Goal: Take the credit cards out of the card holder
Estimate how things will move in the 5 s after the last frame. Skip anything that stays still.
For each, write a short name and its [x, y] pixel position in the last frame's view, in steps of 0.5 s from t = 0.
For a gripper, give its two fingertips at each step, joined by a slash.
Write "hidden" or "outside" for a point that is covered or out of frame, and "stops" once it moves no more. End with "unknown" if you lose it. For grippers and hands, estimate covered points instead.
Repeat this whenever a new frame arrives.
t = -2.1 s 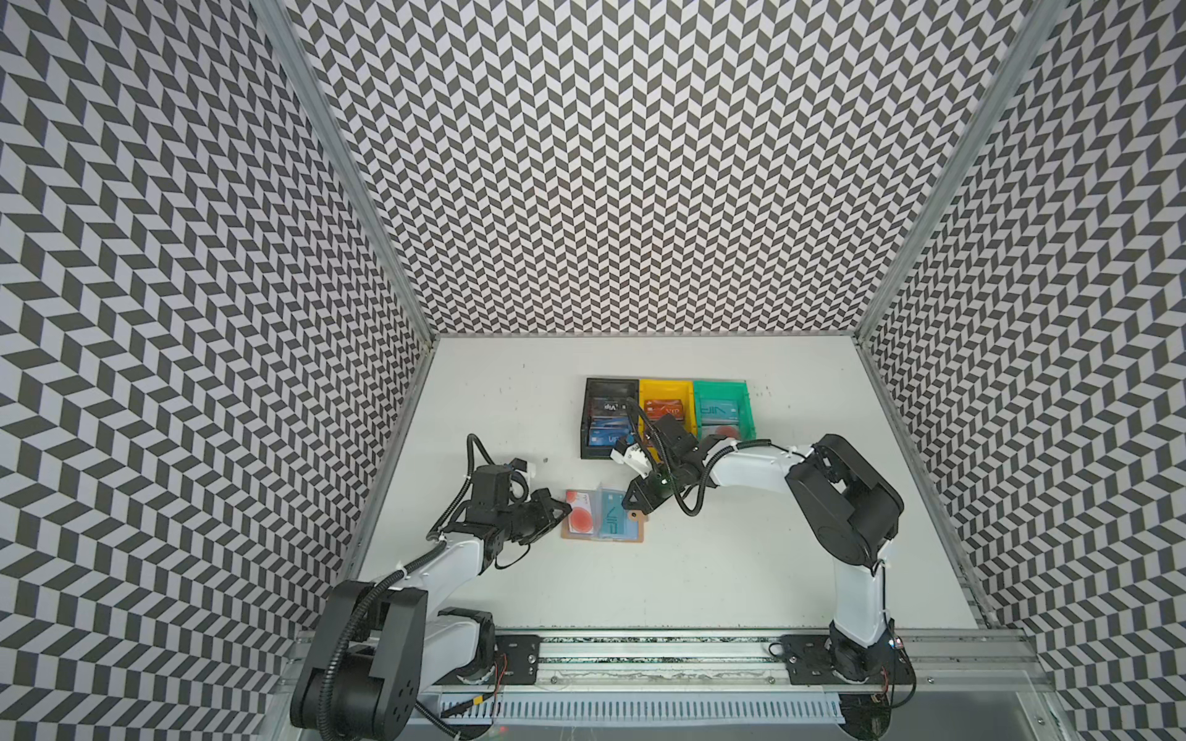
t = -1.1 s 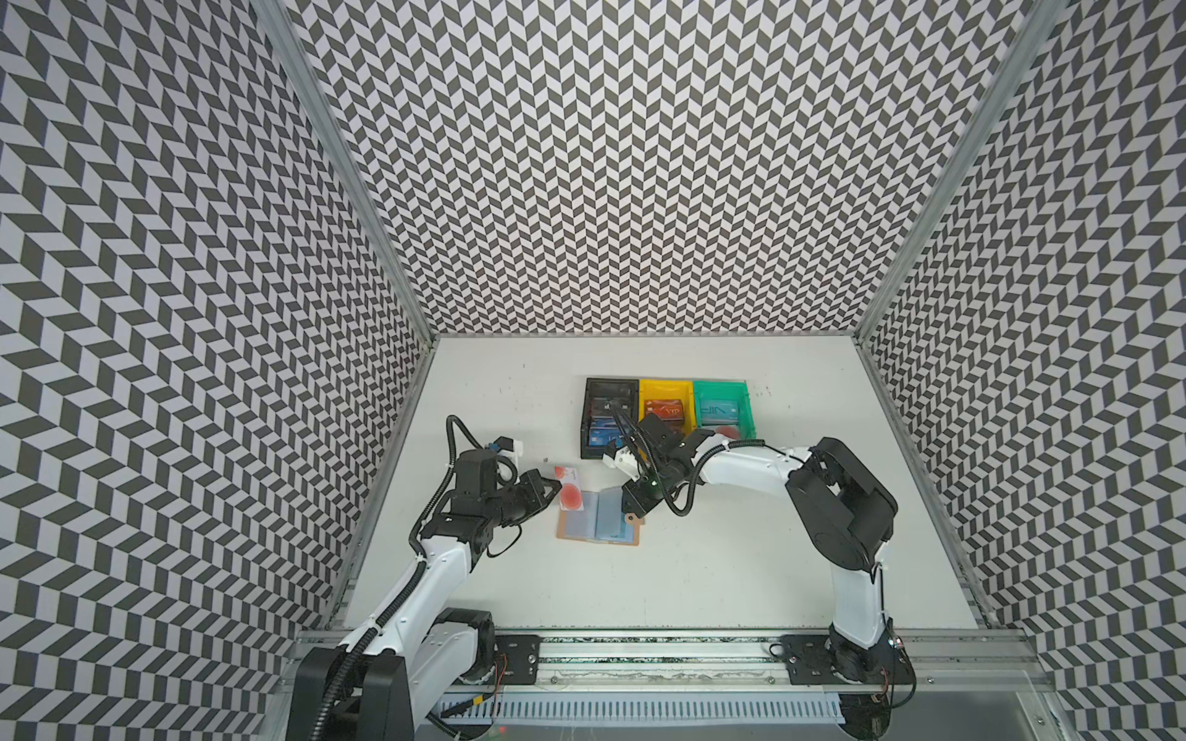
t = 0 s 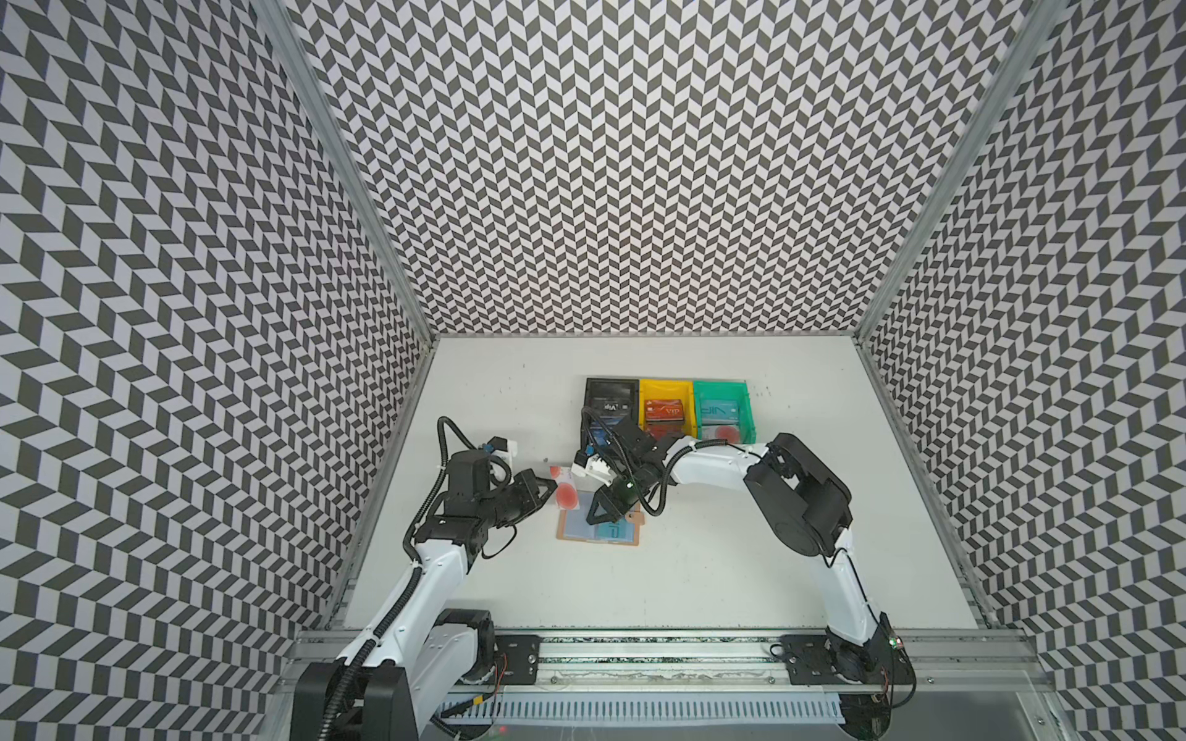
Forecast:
red and white card: [563, 487] [575, 482] [587, 477] [592, 476] [596, 479] [609, 483] [634, 479] [697, 448] [723, 435] stops
robot's left gripper: [554, 484]/[555, 484] [566, 485]/[566, 485] [576, 474]/[577, 474] [584, 474]/[584, 473] [585, 480]/[585, 480] [583, 488]/[585, 487] stops
robot's right gripper: [588, 522]/[589, 521] [607, 492]/[613, 488] [612, 490]/[615, 487] [607, 491]/[609, 490] [604, 487]/[605, 486] [606, 490]/[607, 489] [645, 481]/[646, 480] [718, 430]/[718, 428] [747, 422]/[747, 420] [740, 432]/[740, 430] [736, 440]/[736, 439]

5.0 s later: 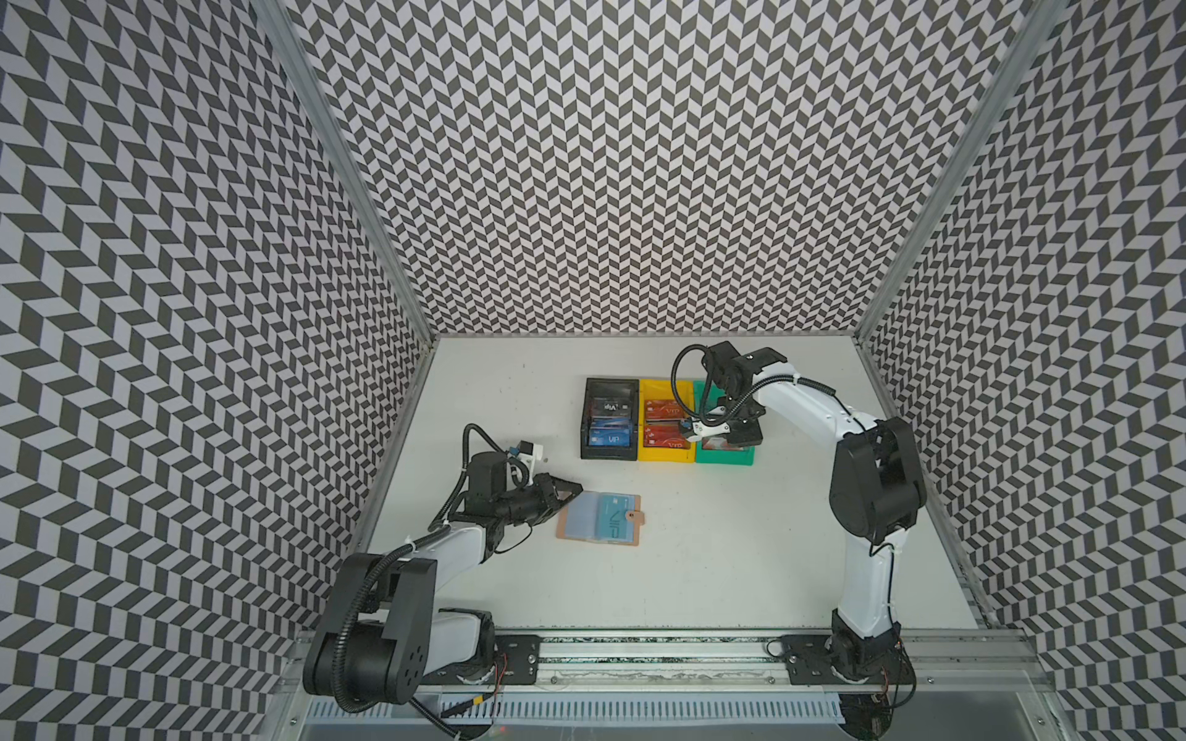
robot's left gripper: [579, 490]/[582, 488] [579, 488]/[582, 486] [579, 489]/[582, 486] [577, 494]/[580, 492] [581, 510]/[584, 507] [586, 515]/[590, 512] [595, 516]/[599, 512] [597, 517]/[601, 514] [599, 516]/[600, 515] [598, 515]/[598, 514] [586, 512]/[586, 512]
robot's right gripper: [736, 440]/[736, 439] [733, 443]/[733, 441] [731, 441]/[729, 432] [731, 398]/[733, 391] [703, 438]/[708, 433] [647, 480]/[650, 477] [628, 514]/[629, 513] stops

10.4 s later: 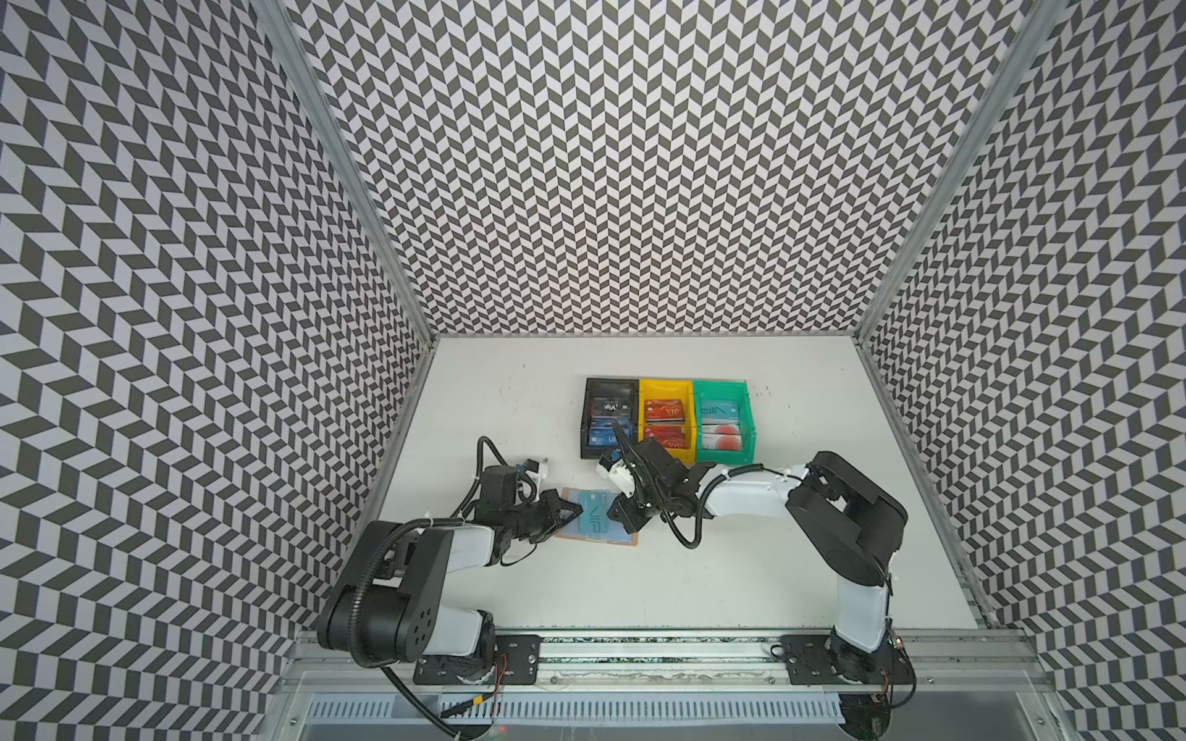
teal card: [593, 513] [584, 513] [577, 504] [584, 490] [605, 471] [617, 476] [625, 484] [631, 492] [634, 497] [639, 495] [673, 453]
robot's left gripper: [581, 510]/[581, 510] [572, 510]/[572, 510] [565, 495]/[565, 495] [570, 485]/[570, 485] [594, 464]/[594, 464] [605, 467]/[605, 467] [613, 473]/[613, 473] [622, 482]/[622, 482] [623, 486]/[623, 486] [615, 485]/[616, 485] [595, 478]/[596, 477]
robot's right gripper: [613, 516]/[614, 514] [613, 516]/[615, 514] [621, 517]/[623, 515] [638, 512]/[644, 507] [646, 475]/[652, 472] [642, 473]/[647, 471] [639, 472]/[644, 469] [637, 471]/[641, 469] [637, 475]/[637, 475] [636, 488]/[637, 488] [677, 435]/[678, 435]

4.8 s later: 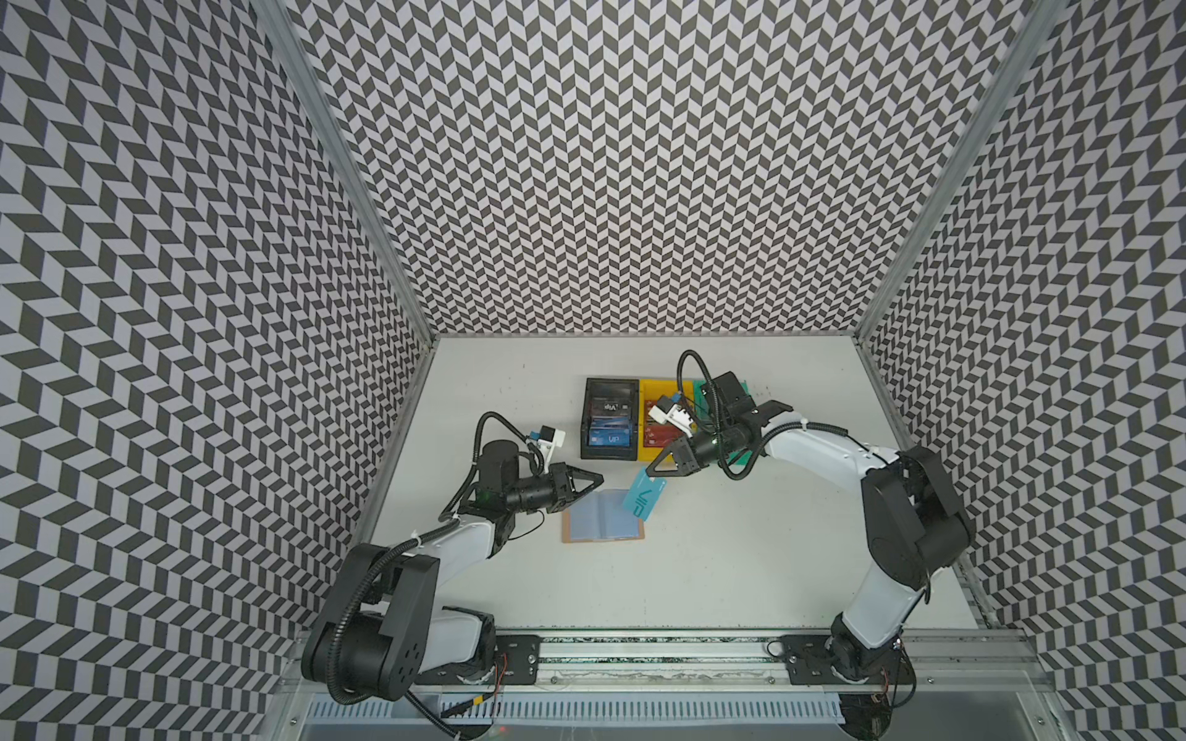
teal card: [643, 493] [717, 393] [725, 398] [720, 405] stops
robot's left gripper: [601, 480]/[602, 478] [594, 480]/[596, 479] [594, 483]/[596, 482] [594, 486]/[596, 484] [594, 487]/[596, 485] [594, 487]/[596, 485] [593, 489]/[596, 485] [553, 455]/[581, 442] [508, 431]/[547, 423] [488, 414]/[533, 414] [474, 436]/[518, 434]
robot's right gripper: [648, 471]/[649, 471] [726, 377]/[727, 377] [738, 381]/[739, 381] [733, 389]/[734, 389] [730, 392]/[731, 393] [726, 396]/[730, 398] [730, 393]/[738, 396] [782, 382]/[800, 384] [802, 430]/[821, 433] [790, 424]/[809, 424] [789, 423]/[809, 423]

